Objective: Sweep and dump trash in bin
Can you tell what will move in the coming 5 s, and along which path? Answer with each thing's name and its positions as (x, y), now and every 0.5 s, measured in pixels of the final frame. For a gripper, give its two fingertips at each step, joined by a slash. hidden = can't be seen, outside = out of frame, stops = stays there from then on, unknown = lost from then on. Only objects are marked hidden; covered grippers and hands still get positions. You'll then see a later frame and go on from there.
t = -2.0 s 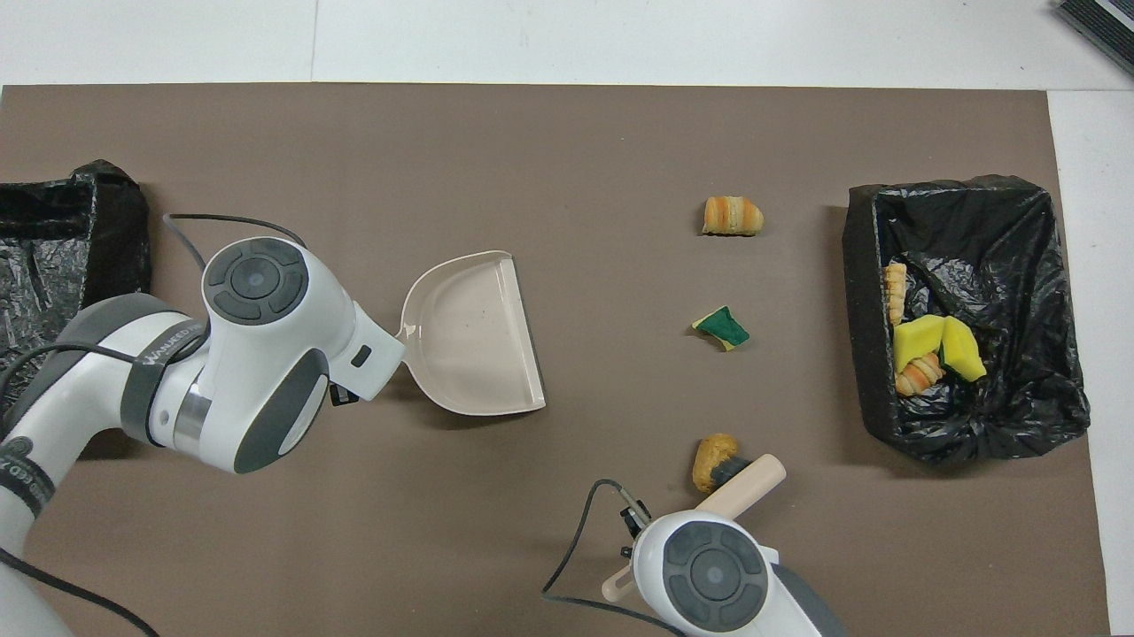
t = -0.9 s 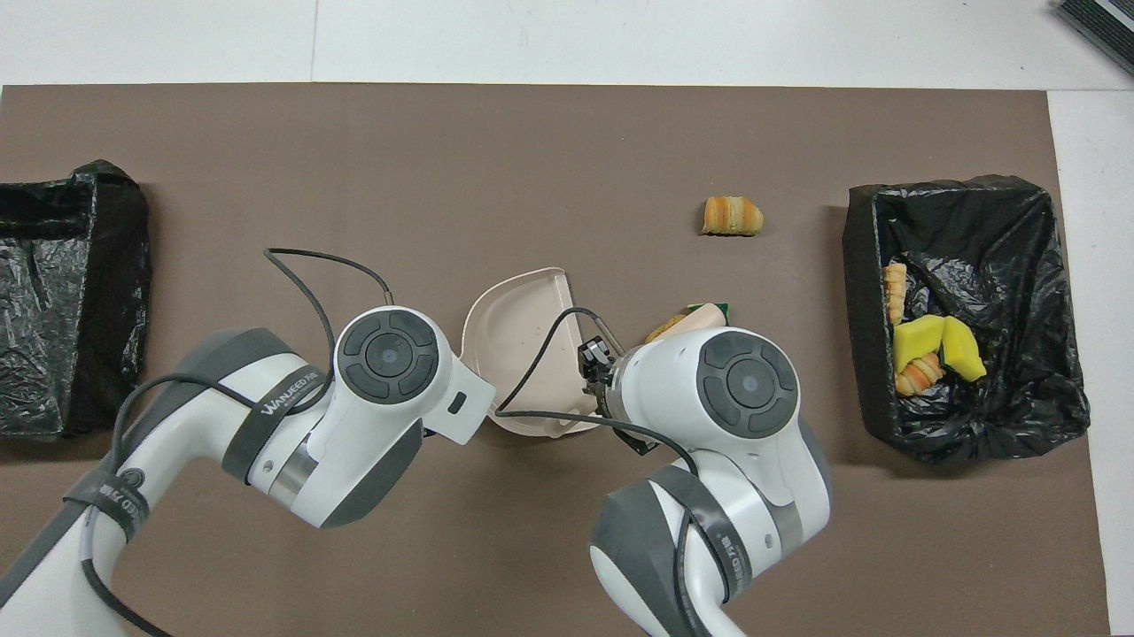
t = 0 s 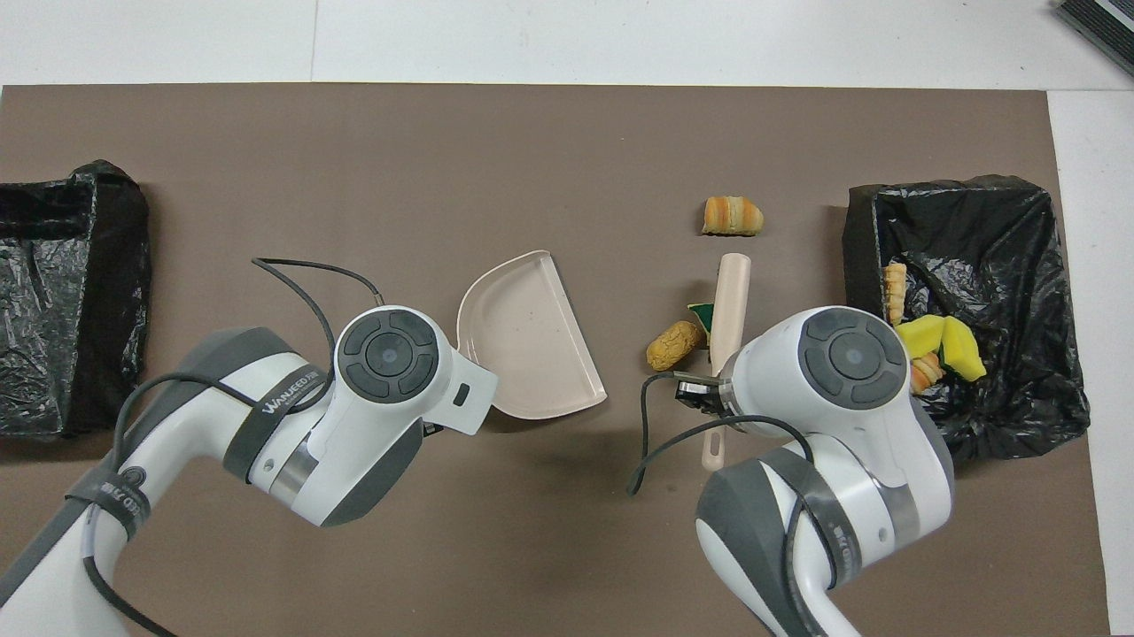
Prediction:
beige dustpan: (516, 341) (516, 338) (521, 334) (530, 333) (539, 336) (543, 333) (544, 333) (544, 332) (537, 326) (532, 315) (535, 317)
beige hand brush: (725, 350) (758, 380) (751, 387) (699, 392) (626, 406) (586, 407) (587, 389) (596, 382) (729, 280) (817, 226) (751, 247)
brown oval food piece: (672, 345) (672, 345) (672, 345) (644, 357) (586, 366) (550, 369) (544, 370) (544, 369) (541, 365) (534, 352) (538, 355)
green and yellow sponge piece: (712, 322) (712, 322) (712, 322) (666, 324) (605, 330) (558, 332) (556, 312) (556, 330) (554, 326) stops
striped croissant piece: (732, 216) (732, 216) (732, 216) (732, 216) (732, 216) (732, 216) (732, 216) (732, 216) (732, 216) (730, 216) (688, 218)
robot's left gripper: (419, 390)/(411, 368) (420, 389)/(411, 367) (425, 384)/(416, 362) (435, 380)/(426, 358) (446, 383)/(438, 361) (450, 379)/(442, 358) (452, 378)/(443, 357) (451, 378)/(443, 356) (448, 376)/(440, 354) (438, 363)/(429, 342) (443, 367)/(434, 346)
robot's right gripper: (723, 409)/(704, 404) (771, 438)/(752, 438) (769, 441)/(750, 442) (725, 444)/(707, 445) (632, 463)/(613, 463) (592, 466)/(573, 466) (602, 443)/(583, 443) (599, 445)/(580, 444) (749, 329)/(731, 329) (839, 274)/(821, 278) (780, 286)/(763, 291)

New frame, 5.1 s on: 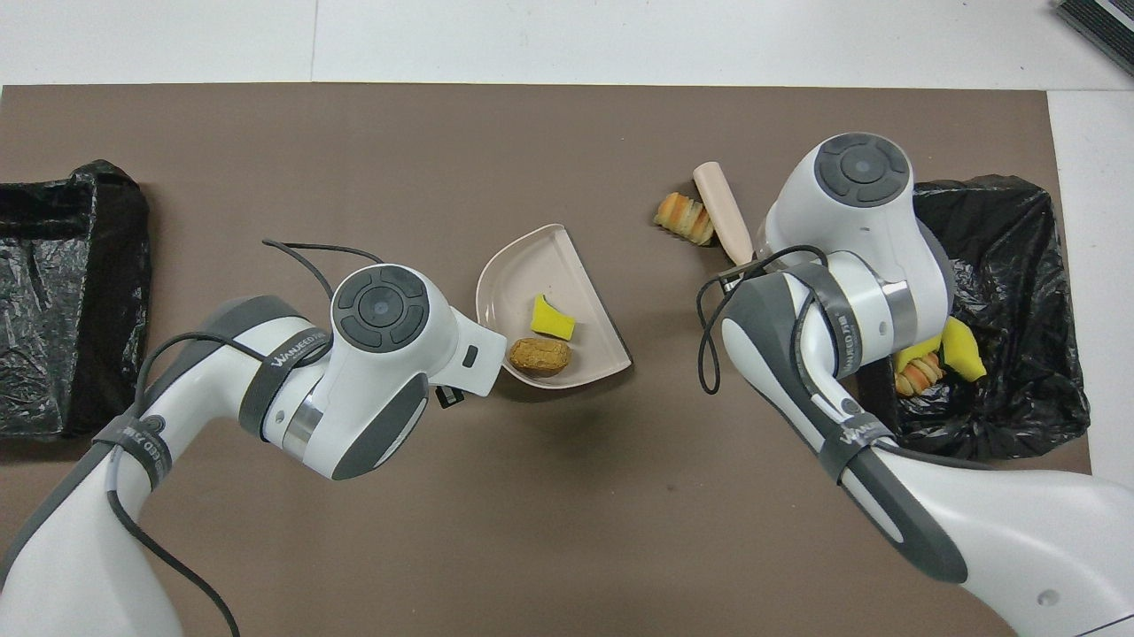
beige dustpan: (535, 317) (537, 318) (539, 320) (539, 320) (494, 315) (426, 293) (366, 267) (294, 253) (124, 273) (16, 292) hidden
beige hand brush: (744, 250) (634, 304) (565, 337) (567, 335) (582, 400) (538, 475) (470, 531) (466, 546) (468, 542) (476, 530) (486, 518)
brown oval food piece: (539, 356) (542, 357) (542, 361) (541, 364) (491, 356) (414, 333) (353, 308) (282, 294) (116, 320) hidden (30, 349)
green and yellow sponge piece: (551, 318) (555, 322) hidden (555, 327) (509, 320) (438, 300) (379, 274) (309, 260) (150, 283) (14, 314) hidden
striped croissant piece: (684, 218) (586, 253) (562, 269) (562, 271) (518, 266) (456, 248) (401, 220) (332, 203) (176, 218) (33, 239) (35, 239)
robot's left gripper: (443, 367)/(434, 346) (445, 371)/(436, 350) (448, 372)/(439, 351) (446, 372)/(437, 351) (400, 353)/(395, 331) (302, 312)/(300, 289) (245, 283)/(243, 259) (163, 266)/(162, 241) outside outside outside
robot's right gripper: (768, 289)/(751, 295) (663, 347)/(647, 354) (592, 392)/(574, 398) (598, 400)/(579, 406) (623, 466)/(602, 470) (544, 542)/(522, 542) (471, 607)/(451, 606) (473, 604)/(454, 604) (476, 596)/(457, 596) (482, 586)/(463, 586) (498, 562)/(455, 558)

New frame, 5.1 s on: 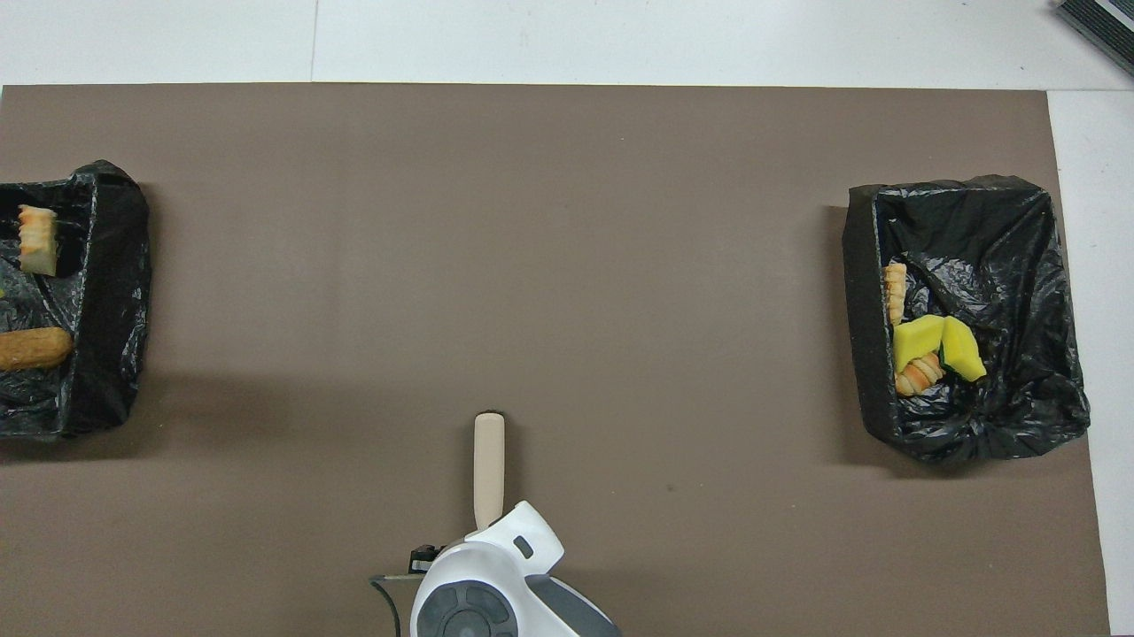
beige dustpan: hidden hidden hidden (99, 240) (258, 221) (396, 219) (494, 238) (514, 246) stops
striped croissant piece: (37, 239) (65, 234) (66, 234) hidden hidden hidden (66, 234) (66, 234) (66, 234) hidden (66, 234)
robot's left gripper: outside outside outside outside (153, 285)/(128, 264) (338, 300)/(312, 287) (486, 320)/(463, 314) (499, 332)/(461, 322) (418, 274)/(346, 266) (275, 244)/(192, 238) (120, 270)/(27, 273)
robot's right gripper: (501, 557)/(453, 553) (583, 495)/(509, 480) (735, 448)/(650, 428) (895, 372)/(800, 350) (1003, 316)/(895, 296) (1048, 292)/(934, 278) (1054, 308)/(941, 299) (1041, 327)/(934, 321) stops

